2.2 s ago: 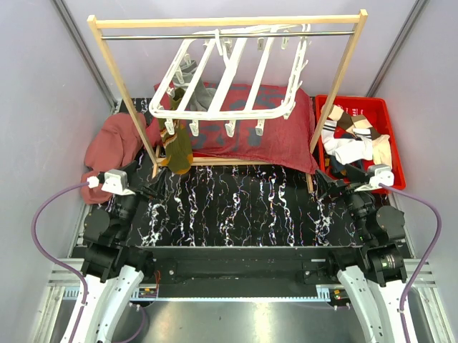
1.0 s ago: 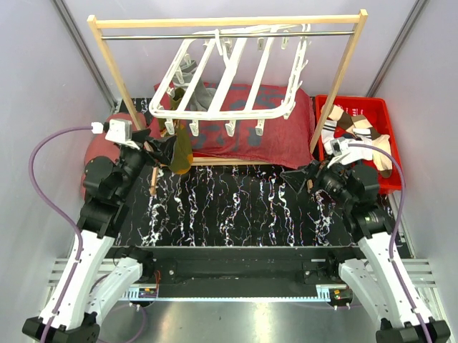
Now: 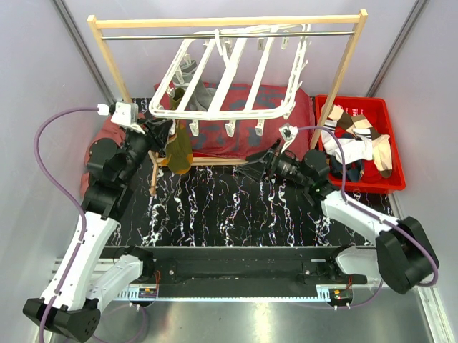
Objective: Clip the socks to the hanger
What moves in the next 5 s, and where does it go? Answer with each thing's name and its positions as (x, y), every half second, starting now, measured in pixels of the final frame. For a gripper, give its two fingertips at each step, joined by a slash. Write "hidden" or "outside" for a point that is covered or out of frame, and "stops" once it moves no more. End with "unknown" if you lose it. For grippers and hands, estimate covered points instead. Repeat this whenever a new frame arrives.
white clip hanger: (233, 74) (234, 73) (236, 71) (240, 71) (242, 70) (240, 71) (241, 71) (242, 71) stops
left gripper: (173, 121)/(163, 120) (182, 126)/(175, 124) (191, 131)/(188, 129) (195, 132)/(191, 130) (197, 133)/(193, 131) (196, 134)/(193, 132) (198, 137)/(191, 134) (199, 136)/(185, 131) (200, 132)/(183, 126) (197, 130)/(182, 123) (195, 129)/(182, 123)
right gripper: (237, 168)/(246, 158) (219, 162)/(225, 152) (202, 156)/(204, 146) (198, 153)/(198, 146) (196, 149)/(198, 144) (195, 146)/(198, 142) (195, 146)/(198, 142) (196, 145)/(198, 141) (196, 143)/(199, 140) (194, 143)/(197, 139) (196, 149)/(200, 144)

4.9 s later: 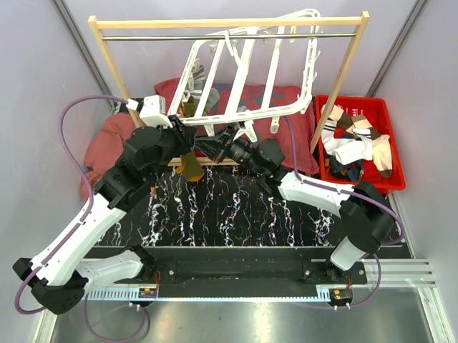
white clip hanger: (245, 72) (243, 70) (242, 66) (241, 66) (240, 66) stops
white sock with black stripes: (355, 149) (355, 149) (355, 149) (355, 149) (355, 149) (355, 149) (352, 154) (346, 165) (343, 187) (353, 187) (353, 187)
red plastic bin: (359, 144) (359, 144) (359, 144) (359, 144) (359, 144) (359, 144) (359, 144) (358, 147) (355, 164) stops
right gripper: (193, 143)/(196, 139) (203, 169)/(214, 158) (221, 174)/(239, 166) (249, 186)/(262, 169) (294, 188)/(303, 176) (332, 157)/(343, 161) (346, 141)/(356, 150) (336, 155)/(348, 169) (330, 175)/(343, 195) (353, 146)/(367, 158) (348, 160)/(358, 168)

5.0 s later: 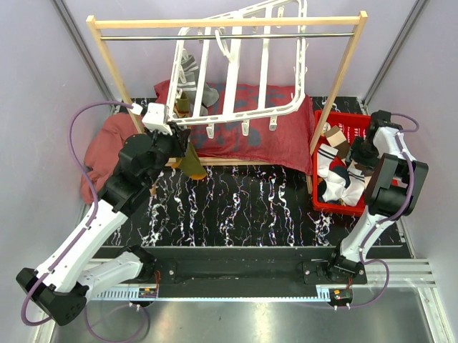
white sock with black stripes: (353, 187) (353, 187) (354, 188) (354, 188) (354, 188) (354, 188) (354, 188) (354, 189) (354, 191) (355, 190) (337, 177)
right gripper: (348, 159)/(359, 168) (348, 163)/(358, 171) (354, 153)/(361, 159) (350, 155)/(357, 161) (342, 162)/(350, 168) (343, 166)/(350, 171) (340, 164)/(348, 170) (342, 167)/(349, 172) (347, 174)/(353, 177) (350, 170)/(356, 172) (331, 157)/(335, 159)

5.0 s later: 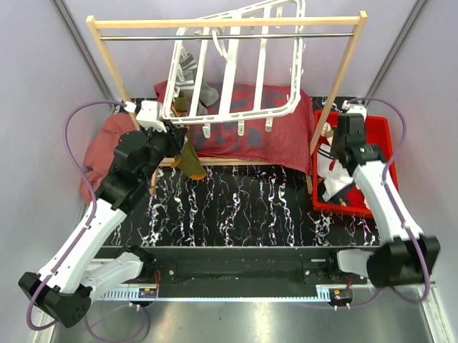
white clip hanger: (233, 65) (233, 65) (232, 65) (230, 66) (231, 66) (231, 66) (231, 66) (231, 67) (230, 71) stops
white sock with black stripes: (339, 177) (288, 184) (226, 222) (201, 200) (196, 188) (196, 182) (197, 177) (198, 174) hidden (180, 169) (186, 166)
left gripper: (188, 129)/(180, 126) (187, 129)/(180, 126) (186, 129)/(179, 126) (184, 128)/(178, 125) (185, 128)/(179, 126) (186, 129)/(180, 126) (187, 129)/(180, 126) (188, 130)/(179, 126) (191, 132)/(175, 125) (190, 132)/(169, 124) (194, 141)/(170, 132)
right gripper: (333, 156)/(336, 159) (290, 159)/(293, 156) (218, 199)/(222, 197) (197, 170)/(201, 168) (189, 152)/(193, 151) (186, 144)/(189, 143) (185, 139)/(188, 137) (183, 137)/(188, 135) (181, 146)/(191, 139) (194, 160)/(211, 148) (198, 159)/(215, 142)

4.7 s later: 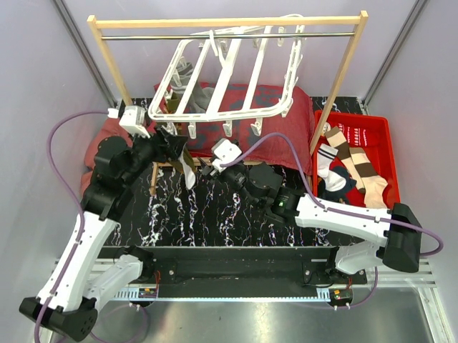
left gripper: (188, 138)/(163, 129) (200, 144)/(177, 135) (206, 142)/(187, 135) (201, 132)/(190, 128) (198, 130)/(192, 127) (200, 131)/(194, 129) (202, 134)/(197, 131) (203, 134)/(198, 131) (208, 136)/(203, 133) (210, 136)/(205, 133) (212, 136)/(207, 134)
right gripper: (198, 159)/(216, 144) (199, 160)/(214, 140) (199, 159)/(214, 139) (199, 157)/(215, 141) (196, 155)/(212, 140) (195, 151)/(206, 136) (197, 151)/(206, 138) (198, 149)/(210, 136) (203, 145)/(214, 133) (204, 148)/(215, 137) (207, 146)/(217, 137)

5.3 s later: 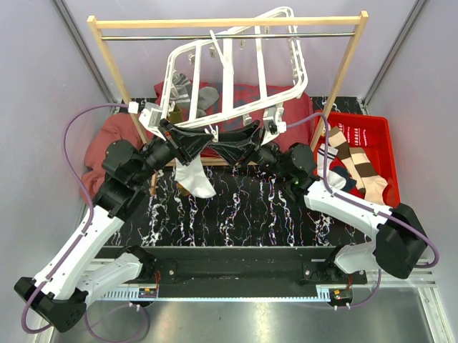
white sock with black stripes: (191, 172) (187, 164) (188, 170) (187, 165) (187, 166) (189, 164) (189, 163) (190, 162) (192, 164) (190, 164) (187, 161)
left gripper: (213, 136)/(208, 134) (212, 135)/(207, 133) (208, 140)/(198, 136) (215, 138)/(198, 132) (215, 131)/(198, 125) (214, 127)/(200, 122) (210, 126)/(202, 123) stops
right gripper: (208, 144)/(218, 136) (208, 141)/(216, 135) (208, 140)/(214, 134) (209, 138)/(214, 132) (209, 138)/(213, 131) (208, 141)/(213, 132) (217, 156)/(226, 147) (257, 180)/(270, 174) (305, 178)/(313, 179) (326, 149)/(337, 158) (321, 150)/(332, 158)

